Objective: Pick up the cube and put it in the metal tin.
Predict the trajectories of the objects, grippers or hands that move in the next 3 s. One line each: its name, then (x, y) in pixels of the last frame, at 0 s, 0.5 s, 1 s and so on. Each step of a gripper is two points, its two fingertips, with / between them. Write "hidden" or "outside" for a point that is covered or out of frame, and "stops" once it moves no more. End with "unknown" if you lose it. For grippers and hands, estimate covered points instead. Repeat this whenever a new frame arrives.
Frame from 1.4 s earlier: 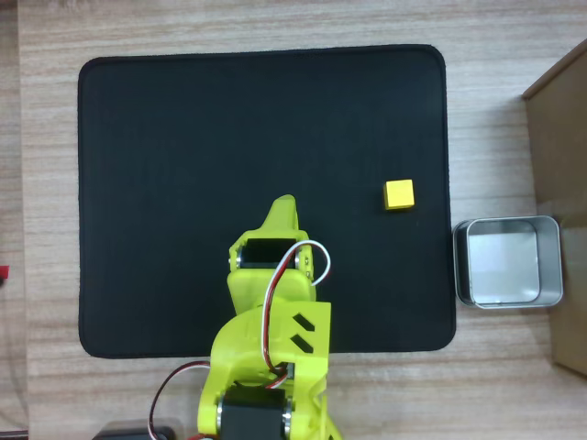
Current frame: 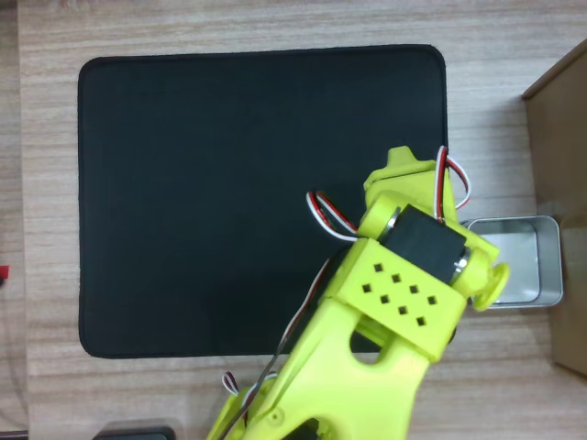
gripper: (412, 220)/(406, 163) (404, 221)/(399, 187) (413, 207)/(411, 193) (517, 222)/(524, 207) (558, 264)/(561, 248) (538, 253)/(552, 196) (493, 119)/(505, 86)

